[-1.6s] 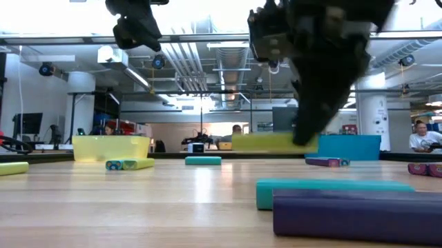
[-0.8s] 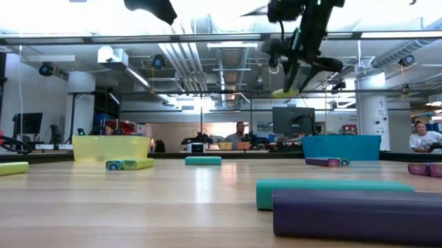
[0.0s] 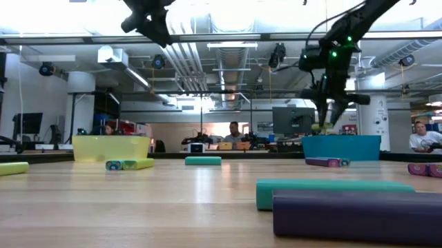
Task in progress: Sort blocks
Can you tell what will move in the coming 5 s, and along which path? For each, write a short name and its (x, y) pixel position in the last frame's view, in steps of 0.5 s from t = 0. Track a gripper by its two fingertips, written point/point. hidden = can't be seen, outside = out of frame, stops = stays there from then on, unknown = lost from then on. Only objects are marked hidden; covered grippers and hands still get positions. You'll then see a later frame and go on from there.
left gripper: (164, 48)/(172, 44) (163, 49)/(171, 45) (162, 50)/(171, 46) (162, 50)/(171, 46) (163, 50)/(171, 46) (156, 54)/(164, 50) (139, 65)/(146, 62) (118, 86)/(127, 81) (114, 114)/(120, 109) (134, 55)/(142, 47) (132, 30)/(138, 18)
right gripper: (321, 127)/(332, 126) (331, 132)/(342, 131) (340, 137)/(351, 135) (344, 138)/(355, 137) (326, 125)/(336, 124) (290, 93)/(298, 94) (259, 55)/(264, 58) (250, 32)/(254, 36) (252, 33)/(256, 36) (270, 54)/(276, 58) (280, 61)/(285, 64)

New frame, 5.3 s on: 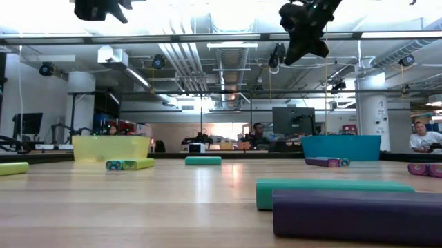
left gripper: (126, 23)/(131, 9) (161, 43)/(165, 34) (145, 58)/(148, 53) (134, 73)/(139, 65) (130, 79)/(137, 70) (134, 77)/(140, 68) stops
right gripper: (284, 62)/(288, 65) (307, 39)/(311, 40) outside (408, 88)/(419, 88) (417, 111)/(439, 113) (400, 136)/(439, 138) (412, 159)/(441, 158) (411, 166)/(441, 164) (397, 169)/(436, 166) (384, 171)/(429, 168) (385, 173)/(430, 170)

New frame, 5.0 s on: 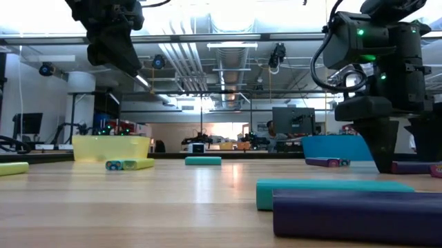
purple block: (418, 167) (416, 159) (413, 103) hidden hidden hidden hidden hidden hidden hidden hidden
right gripper: (385, 173)/(430, 170) (381, 163)/(427, 161) (385, 96)/(421, 105) outside outside outside outside outside outside outside outside

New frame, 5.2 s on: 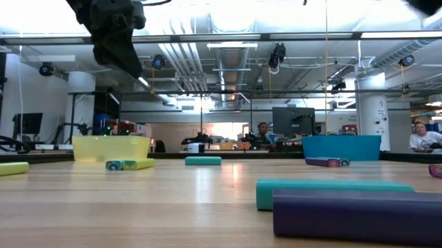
yellow block: (11, 169) (11, 169) (11, 169) (11, 169) (11, 169) (11, 169) (11, 169) (11, 169) (10, 169) (9, 169) (68, 122)
left gripper: (137, 79)/(142, 71) (116, 85)/(122, 78) (86, 94)/(95, 88) (33, 116)/(41, 114) (32, 134)/(34, 131) (31, 138)/(36, 134) (25, 155)/(5, 150) (22, 166)/(1, 161) (25, 174)/(4, 170) (25, 174)/(7, 170) (81, 124)/(68, 119)
right gripper: outside outside (288, 99)/(315, 117) (283, 104)/(308, 121) stops

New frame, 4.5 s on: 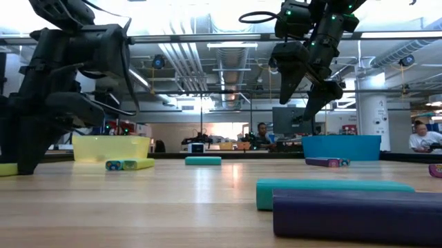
yellow block: (9, 169) (68, 122) (127, 74) hidden hidden hidden hidden hidden hidden hidden hidden
left gripper: (25, 174)/(7, 170) (81, 124)/(68, 119) (138, 73)/(129, 69) outside outside outside outside outside outside outside outside

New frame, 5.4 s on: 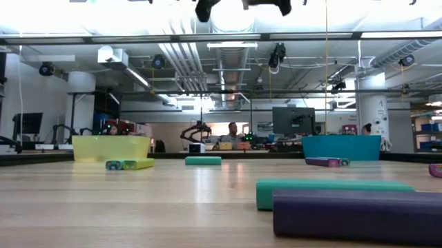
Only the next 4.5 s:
yellow block: hidden (307, 70) (324, 113) (325, 120) hidden hidden hidden hidden hidden hidden
left gripper: outside (218, 42)/(222, 29) (199, 60)/(205, 49) (178, 74)/(186, 65) (177, 76)/(186, 67) (171, 74)/(179, 65) (140, 74)/(149, 65) (72, 87)/(86, 82) (32, 115)/(29, 112) (20, 142)/(1, 136)
right gripper: outside (304, 73)/(313, 73) (322, 116)/(331, 113) (324, 123)/(332, 120) (315, 114)/(325, 113) (291, 83)/(300, 86) (274, 68)/(283, 72) (271, 71)/(279, 75) stops

